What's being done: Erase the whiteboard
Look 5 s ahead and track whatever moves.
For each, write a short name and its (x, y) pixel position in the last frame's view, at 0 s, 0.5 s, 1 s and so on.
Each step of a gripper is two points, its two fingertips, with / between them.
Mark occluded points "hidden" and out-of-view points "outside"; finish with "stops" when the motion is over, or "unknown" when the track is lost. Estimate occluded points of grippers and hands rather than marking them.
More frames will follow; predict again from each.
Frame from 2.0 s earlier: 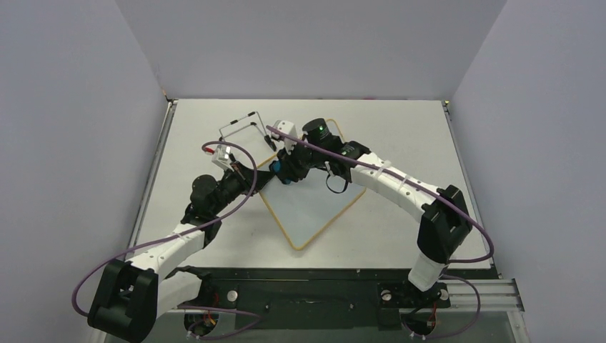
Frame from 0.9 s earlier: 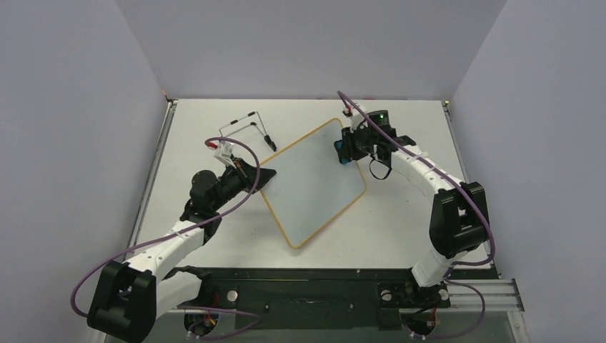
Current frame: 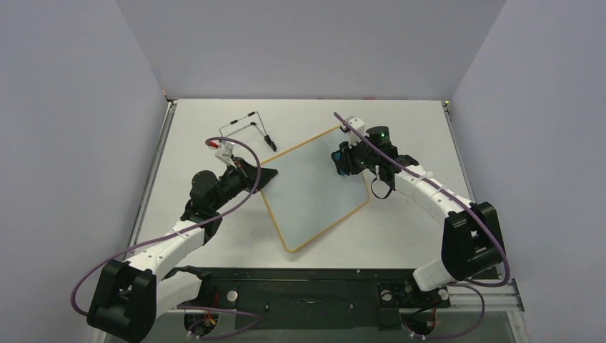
yellow-framed whiteboard: (315, 185) (312, 179) (307, 171) (287, 160) (258, 122) (239, 105) (239, 112) (236, 114) (232, 111) (229, 114) (227, 115)
blue and black eraser: (339, 162) (315, 180) (293, 206) (323, 177) (344, 160) (343, 162) (338, 169) (336, 171) (334, 175) stops
robot's left gripper: (276, 169)/(277, 169) (274, 163)/(275, 163) (269, 159)/(270, 159) (253, 145)/(254, 145) (216, 98)/(217, 98) (201, 80)/(202, 80) (200, 92)/(200, 92) (196, 99)/(196, 99) (192, 93)/(193, 94) (186, 100)/(188, 100) (182, 110)/(188, 112)
robot's right gripper: (337, 165)/(341, 162) (311, 185)/(315, 181) (286, 217)/(287, 210) (326, 177)/(329, 172) (343, 163)/(347, 158) (342, 164)/(345, 160) (336, 172)/(340, 168) (336, 174)/(339, 170) (334, 178)/(337, 174) stops

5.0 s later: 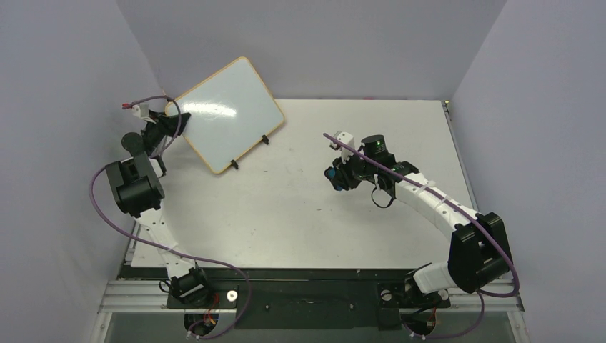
blue and black eraser: (333, 177) (334, 177) (335, 177) (346, 173) (370, 164) (392, 171) (391, 175) stops
robot's left gripper: (182, 111)/(188, 113) (176, 112)/(185, 115) (168, 113)/(178, 115) (141, 127)/(153, 122) (200, 142)/(212, 139) (218, 171)/(228, 167) (219, 171)/(229, 168) (236, 176)/(244, 173) (258, 175)/(272, 177) (214, 163)/(238, 161) (210, 169)/(235, 167)
robot's right gripper: (332, 181)/(336, 177) (332, 180)/(336, 176) (334, 181)/(338, 176) (346, 175)/(350, 171) (366, 167)/(371, 163) (395, 176)/(400, 173) (392, 179)/(403, 174) (386, 182)/(399, 175) (389, 164)/(405, 153) (409, 153)/(439, 146) (413, 154)/(443, 151)

